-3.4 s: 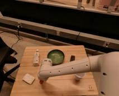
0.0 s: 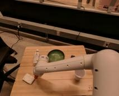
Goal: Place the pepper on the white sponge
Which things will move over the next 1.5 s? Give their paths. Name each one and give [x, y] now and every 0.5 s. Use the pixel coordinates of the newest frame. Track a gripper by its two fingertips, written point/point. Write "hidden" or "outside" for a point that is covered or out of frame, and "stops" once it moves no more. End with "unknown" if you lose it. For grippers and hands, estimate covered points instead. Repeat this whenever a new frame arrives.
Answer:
red pepper: [36, 77] [31, 77] [28, 80] [26, 81]
robot's right gripper: [37, 76]/[35, 75] [32, 77]/[29, 76] [28, 80]/[26, 80] [30, 82]/[22, 82]

